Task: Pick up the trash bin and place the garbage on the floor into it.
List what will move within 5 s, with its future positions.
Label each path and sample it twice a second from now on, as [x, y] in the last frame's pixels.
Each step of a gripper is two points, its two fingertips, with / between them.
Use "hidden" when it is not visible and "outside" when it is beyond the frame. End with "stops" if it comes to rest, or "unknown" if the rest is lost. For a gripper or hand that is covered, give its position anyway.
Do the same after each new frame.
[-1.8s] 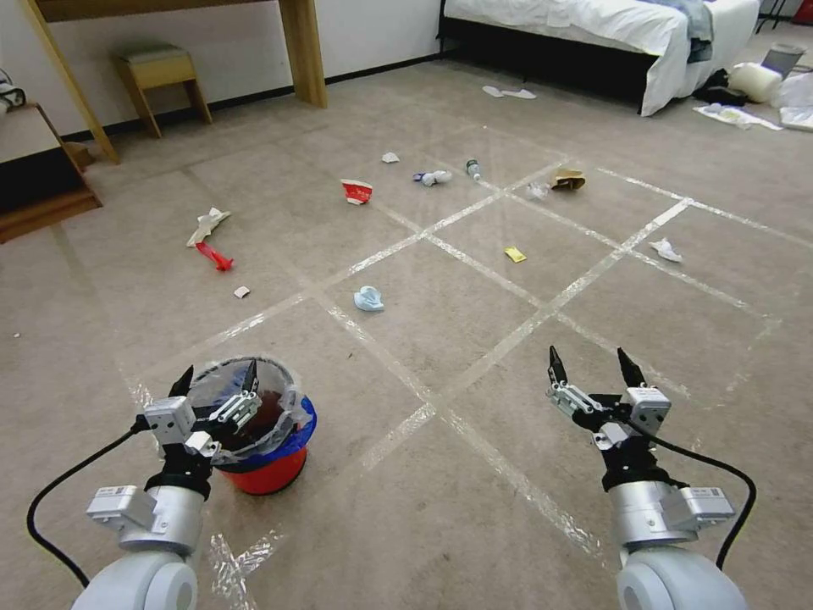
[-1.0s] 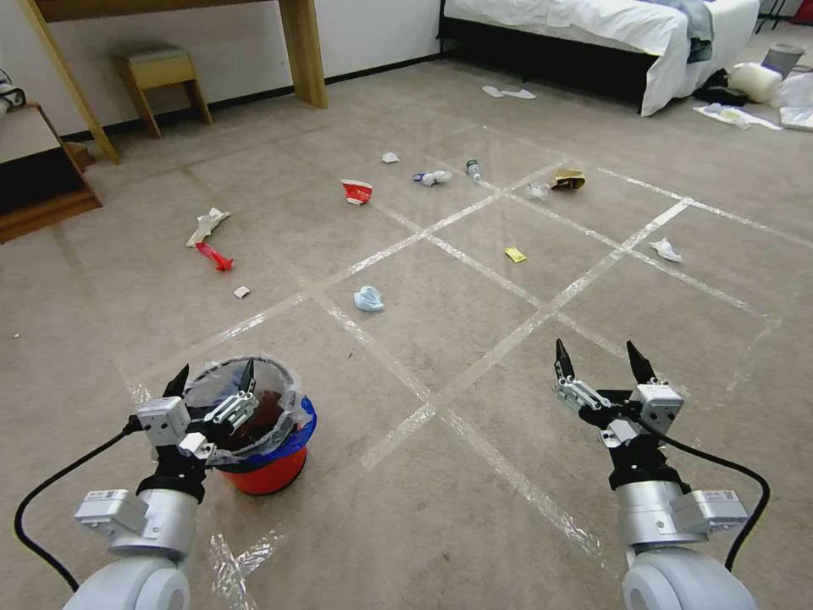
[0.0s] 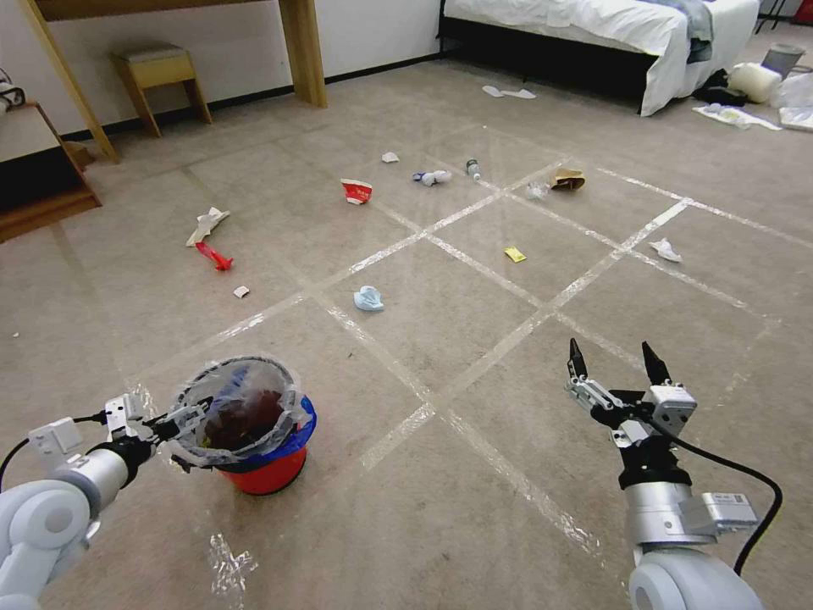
red trash bin with plastic liner: [245, 424] [245, 424] [245, 424] [245, 424] [246, 425] [246, 426] [244, 428] [242, 427] [254, 421] [255, 468] [236, 460]
robot's left gripper: [166, 418]/[213, 399] [148, 414]/[194, 398] [156, 415]/[199, 399] [165, 401]/[204, 384] [179, 416]/[217, 399] [190, 419]/[217, 408] [194, 424]/[201, 422] [192, 411]/[192, 411] [208, 409]/[208, 409] [189, 452]/[190, 452] [173, 454]/[174, 453]
robot's right gripper: [647, 346]/[575, 341] [640, 349]/[569, 344] [633, 348]/[563, 344] [631, 348]/[563, 344] [636, 346]/[568, 341] [634, 347]/[566, 342] [630, 348]/[562, 343] [626, 347]/[558, 343] [625, 342]/[558, 337] [628, 333]/[561, 328] [619, 326]/[553, 323]

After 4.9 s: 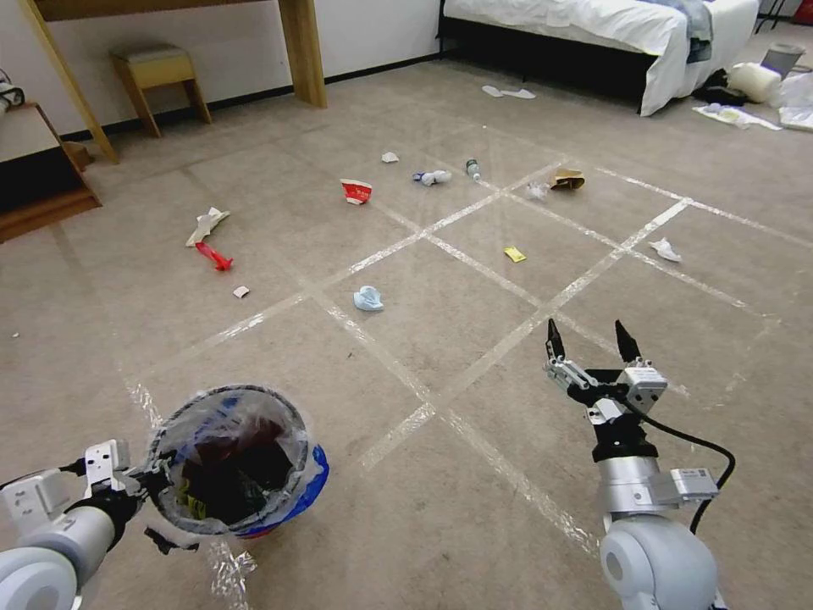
red trash bin with plastic liner: [236, 461] [234, 454] [232, 450] [231, 448] [230, 447] [229, 447] [227, 447] [224, 447] [218, 446] [207, 447] [205, 447]
light blue face mask: [368, 299] [368, 299] [365, 306] [363, 329] [359, 368] [355, 410] [353, 441] [352, 450] [352, 451] [352, 456] [352, 462]
yellow wrapper: [514, 254] [514, 254] [513, 259] [519, 277] [529, 305] [539, 335] [546, 357] [549, 365] [549, 365] [550, 369] [553, 373]
robot's left gripper: [176, 455]/[177, 455] [171, 448]/[172, 448] [168, 445]/[169, 445] [168, 444]/[169, 444] [163, 442]/[163, 442] [164, 443]/[164, 443] [163, 444]/[164, 444] [161, 444]/[161, 443] [155, 445]/[156, 445] [141, 448]/[141, 447] [140, 447]/[141, 446]
robot's right gripper: [617, 327]/[552, 323] [637, 322]/[568, 320] [640, 323]/[571, 321] [640, 323]/[570, 322] [636, 324]/[567, 323] [637, 325]/[568, 324] [636, 323]/[566, 322] [638, 321]/[569, 320] [633, 320]/[565, 320] [625, 317]/[558, 317] [623, 317]/[557, 316]

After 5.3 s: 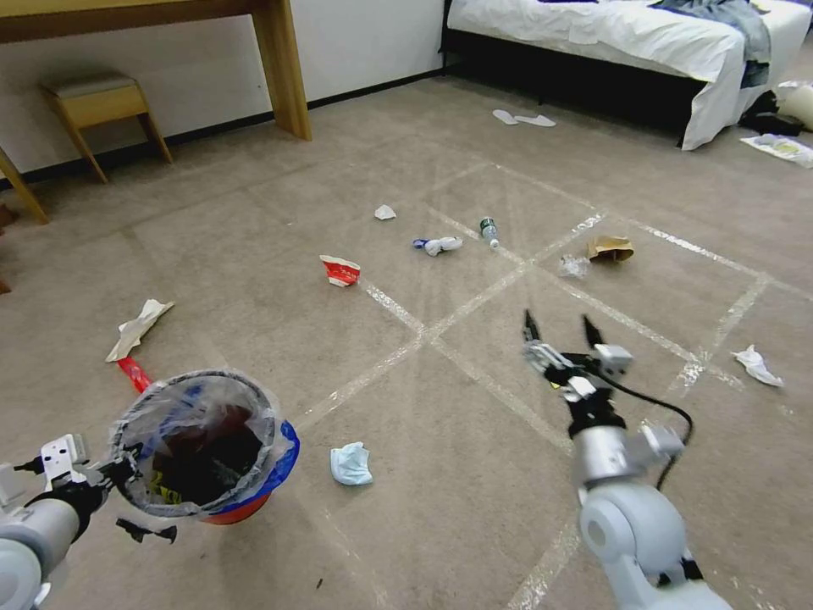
red trash bin with plastic liner: [205, 447] [196, 449] [186, 452] [170, 456] [161, 459] [165, 457] [166, 457] [162, 460] [156, 462] stops
robot's left gripper: [138, 446]/[139, 446] [134, 451]/[135, 451] [116, 457]/[117, 457] [101, 465]/[101, 465] [84, 473]/[84, 473] [92, 468]/[92, 468] [95, 469]/[96, 469] [92, 474]/[93, 473] [80, 477]/[81, 477] stops
robot's right gripper: [592, 318]/[534, 312] [464, 385]/[420, 378] [392, 434]/[346, 432] [393, 459]/[348, 461] [380, 473]/[334, 477] [393, 465]/[348, 467] [396, 463]/[353, 466] [378, 455]/[335, 463] [357, 458]/[314, 469] [372, 451]/[332, 462] [381, 452]/[342, 462]

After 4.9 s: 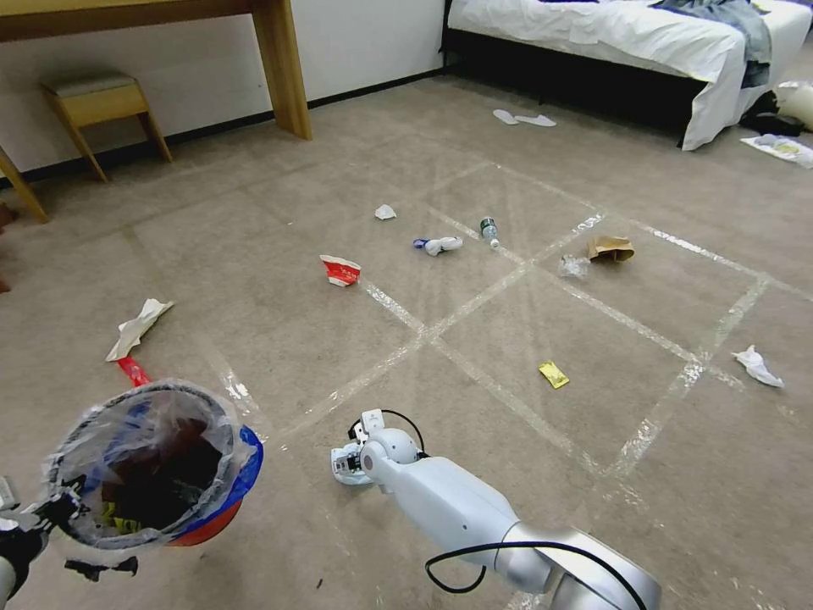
red trash bin with plastic liner: [154, 464] [156, 464] [159, 464] [164, 462] [175, 460] [200, 452] [217, 445] [218, 439] [214, 439] stops
light blue face mask: [352, 464] [351, 464] [349, 465] [350, 458] [357, 424] [345, 337] [273, 308] [207, 363] [199, 399] [217, 435] [238, 466]
robot's left gripper: [80, 479]/[80, 479] [81, 479]/[81, 479] [85, 478]/[86, 477] [92, 477]/[93, 476] [100, 473]/[101, 473] [131, 461]/[131, 461] [155, 449]/[155, 449] [154, 445]/[155, 445] [148, 445]/[148, 444] stops
robot's right gripper: [381, 451]/[341, 461] [371, 457]/[345, 464] [347, 460]/[344, 461] [350, 455]/[349, 455] [363, 434]/[363, 434] [354, 339]/[354, 339] [289, 295]/[288, 295] [214, 376]/[213, 377] [218, 402]/[216, 404] [235, 399]/[202, 423] [250, 391]/[190, 435]

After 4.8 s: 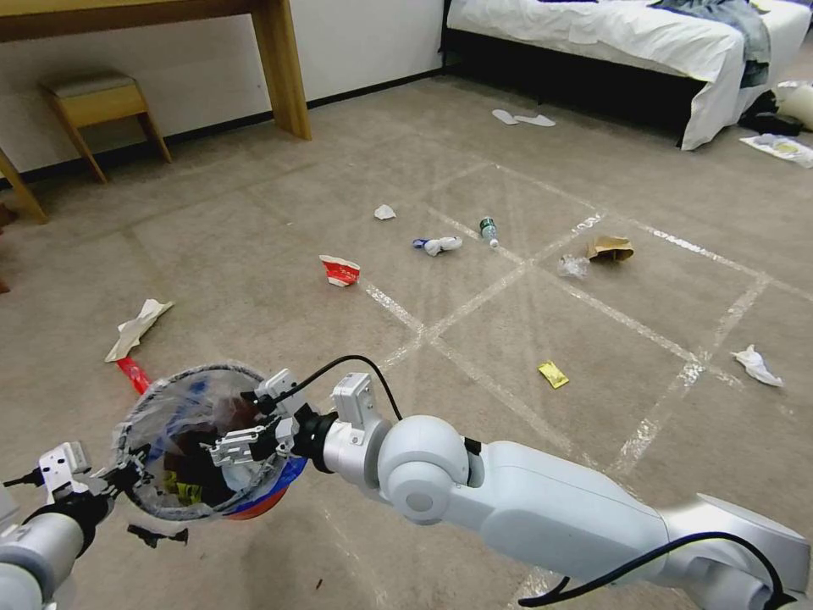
yellow wrapper: [554, 375] [554, 375] [554, 375] [554, 375] [554, 378] [562, 399] [572, 424] [579, 446] [582, 455] [585, 464] [590, 479]
robot's right gripper: [248, 395]/[195, 433] [243, 359]/[179, 395] [480, 193]/[425, 203] [656, 238]/[581, 244] [654, 296]/[578, 296] [648, 308]/[570, 309] [639, 310]/[562, 312] [639, 309]/[563, 310] [640, 306]/[564, 306] [658, 302]/[581, 301] [666, 305]/[588, 304]

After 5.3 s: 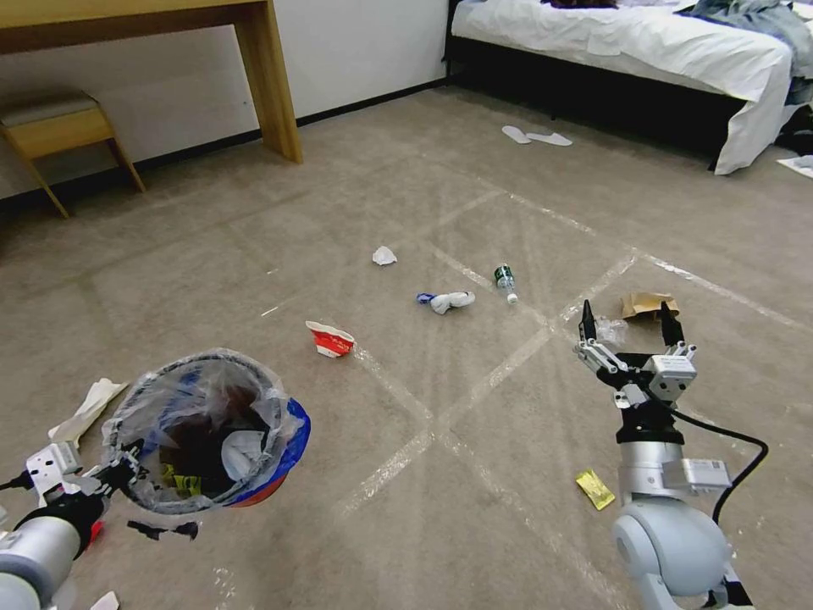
red trash bin with plastic liner: [206, 432] [208, 433] [208, 434] [208, 434] [208, 435] [208, 436] [209, 437] [209, 438] [210, 438] [216, 435] [232, 431]
light blue face mask: [244, 455] [246, 456] [246, 457] [246, 457] [245, 457] [245, 459] [245, 460] [245, 461] [246, 462] [252, 458] [267, 454]
yellow wrapper: [593, 488] [593, 488] [593, 488] [593, 488] [593, 488] [593, 488] hidden hidden hidden [521, 324] [428, 263]
robot's left gripper: [138, 443]/[139, 443] [143, 444]/[144, 444] [141, 445]/[142, 445] [141, 444]/[142, 443] [142, 446]/[143, 445] [142, 447]/[142, 447] [143, 449]/[144, 448] [145, 450]/[146, 450] [144, 449]/[145, 448] [149, 446]/[149, 446] [171, 437]/[172, 437]
robot's right gripper: [667, 308]/[590, 304] [645, 453]/[588, 435] [631, 499]/[579, 481] [629, 494]/[582, 478] [615, 493]/[575, 479] [604, 487]/[573, 477] [592, 486]/[580, 482] [584, 484]/[584, 484] [583, 440]/[583, 440] [538, 324]/[538, 324] [411, 274]/[411, 274]

